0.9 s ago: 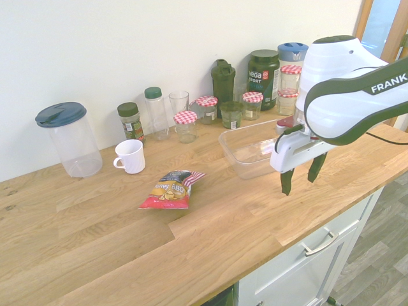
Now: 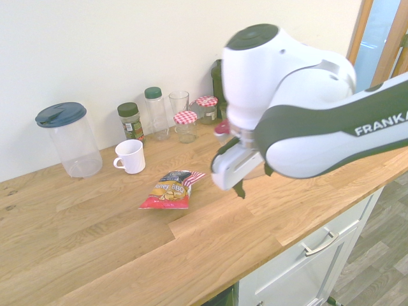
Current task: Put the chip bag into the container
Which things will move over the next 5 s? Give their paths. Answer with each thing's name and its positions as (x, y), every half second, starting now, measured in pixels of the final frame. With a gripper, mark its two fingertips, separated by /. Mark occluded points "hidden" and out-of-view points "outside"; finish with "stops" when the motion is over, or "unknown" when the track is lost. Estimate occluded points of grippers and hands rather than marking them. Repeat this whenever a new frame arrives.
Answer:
honey BBQ chip bag: (172, 190) hidden (172, 190) (172, 190) (173, 191) (175, 189) (171, 193) (196, 140) (224, 116) (250, 125) (265, 139)
Franka robot gripper: (243, 198)/(268, 175) (173, 228)/(193, 201) (157, 219)/(176, 193) (156, 215)/(175, 190) (158, 210)/(174, 191) (167, 203)/(172, 196) (163, 205)/(168, 200) (188, 147)/(193, 142) (216, 119)/(221, 115) (242, 127)/(247, 123) (258, 141)/(263, 137)

